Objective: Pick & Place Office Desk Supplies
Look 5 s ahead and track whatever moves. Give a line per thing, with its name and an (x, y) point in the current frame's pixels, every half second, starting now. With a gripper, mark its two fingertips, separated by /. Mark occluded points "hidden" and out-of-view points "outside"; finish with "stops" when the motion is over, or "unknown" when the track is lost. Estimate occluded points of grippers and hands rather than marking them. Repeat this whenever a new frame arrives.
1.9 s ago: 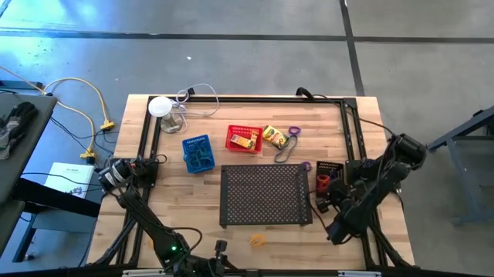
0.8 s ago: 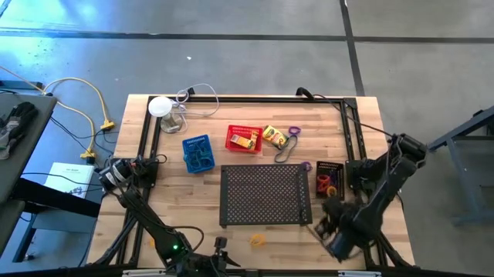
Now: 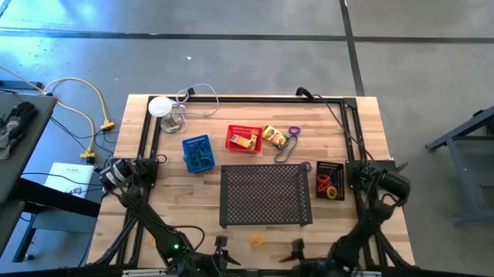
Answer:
yellow coil hair tie: (258, 240) (258, 240) (257, 240) (255, 239) (254, 242) (266, 253) (272, 259) (273, 261) (275, 264) (275, 264) (288, 257)
robot's right gripper: (283, 275)/(281, 263) (266, 253)/(265, 242) (261, 244)/(261, 233) (258, 240)/(259, 229) (259, 237)/(259, 235) (267, 248)/(267, 247) (283, 259)/(283, 259) (282, 261)/(282, 261) (283, 263)/(283, 263) (283, 263)/(283, 263) (306, 252)/(306, 252)

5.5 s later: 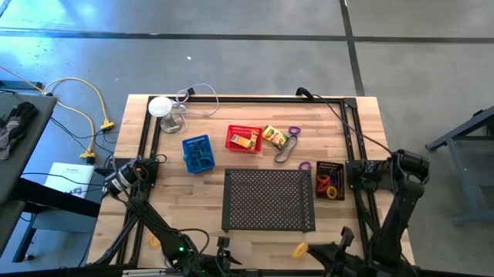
yellow coil hair tie: (300, 250) (307, 228) (312, 209) (318, 179) (329, 187) (331, 189) hidden hidden (335, 191) stops
robot's left gripper: (241, 266)/(239, 275) (238, 271)/outside (237, 271)/outside (237, 271)/outside (237, 271)/outside (240, 267)/outside (240, 267)/outside (238, 270)/outside outside outside (185, 275)/outside
robot's right gripper: (307, 248)/(307, 248) (313, 228)/(313, 227) (317, 213)/(317, 212) (323, 183)/(323, 183) (344, 183)/(345, 182) (339, 185)/(344, 183) (338, 182)/(351, 177) (313, 197)/(321, 187) (308, 232)/(311, 218) (300, 253)/(301, 237) (299, 253)/(300, 237)

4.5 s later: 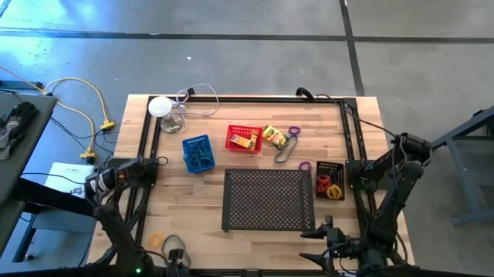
grey rubber band: (176, 252) (176, 252) (176, 252) (176, 252) (176, 252) (177, 252) (177, 252) (178, 252) (179, 252) (195, 249) (205, 191)
robot's left gripper: outside (185, 275)/outside (184, 274)/outside (185, 273)/outside (185, 271)/outside (190, 275)/outside (189, 262)/(187, 272) (184, 262)/(184, 270) (188, 266)/(188, 267) (203, 256)/(203, 256) (215, 195)/(215, 196)
robot's right gripper: (300, 253)/(301, 237) (299, 253)/(300, 237) (299, 253)/(300, 237) (299, 253)/(300, 236) (299, 253)/(300, 236) (299, 252)/(300, 236) (299, 252)/(300, 235) (299, 252)/(300, 235) (296, 254)/(298, 237) (288, 255)/(288, 238) (282, 253)/(282, 236)

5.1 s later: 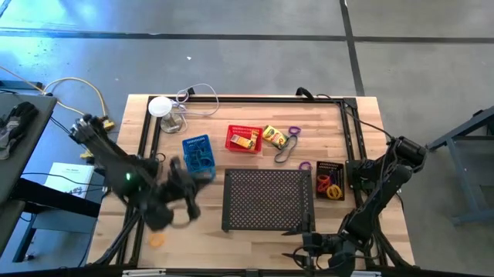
grey rubber band: (207, 176) (202, 155) (202, 155) hidden hidden hidden hidden (201, 156) stops
robot's left gripper: (213, 181)/(213, 181) (200, 148)/(200, 148) (195, 150)/(195, 150) (197, 145)/(197, 145) (203, 133)/(203, 133) (204, 150)/(204, 150) (206, 157)/(206, 157) (204, 153)/(205, 154) (200, 149)/(203, 152) (198, 143)/(201, 145) (199, 156)/(201, 159)
robot's right gripper: (282, 253)/(282, 236) (279, 248)/(278, 231) (274, 243)/(274, 227) (272, 241)/(272, 225) (273, 245)/(272, 229) (273, 246)/(272, 230) (271, 244)/(270, 228) (271, 244)/(270, 228) (270, 244)/(269, 228) (278, 226)/(282, 209) (282, 155)/(290, 144)

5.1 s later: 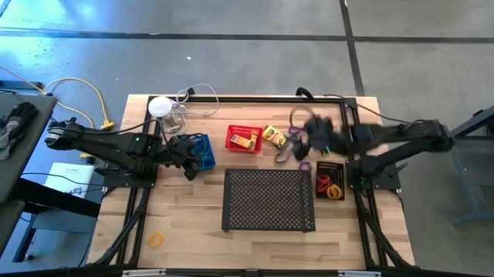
robot's right gripper: (287, 142)/(296, 132) (299, 120)/(310, 116) (295, 124)/(306, 121) (297, 122)/(308, 118) (299, 126)/(309, 122) (297, 129)/(306, 125) (296, 131)/(301, 129) (299, 128)/(299, 128) (297, 126)/(297, 126) (294, 131)/(295, 129) (291, 136)/(297, 131)

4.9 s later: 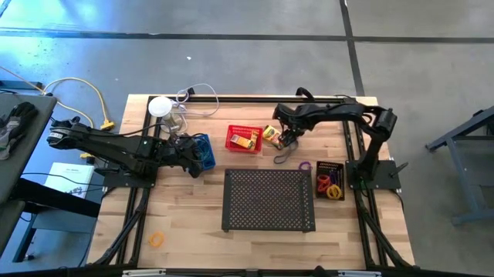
robot's left gripper: (199, 151)/(202, 154) (199, 151)/(202, 154) (200, 151)/(202, 154) (203, 157)/(206, 160) (207, 164)/(209, 167) (211, 167)/(213, 170) (214, 169)/(216, 173) (215, 170)/(217, 174) (219, 167)/(220, 171) (222, 172)/(224, 176) (224, 174)/(225, 179)
robot's right gripper: (291, 135)/(297, 130) (293, 135)/(293, 135) (296, 127)/(296, 127) (326, 138)/(326, 138) (332, 173)/(333, 173) (329, 178)/(332, 176) (334, 171)/(342, 166) (320, 153)/(327, 147) (302, 142)/(308, 136) (299, 143)/(304, 138) (297, 148)/(301, 142)

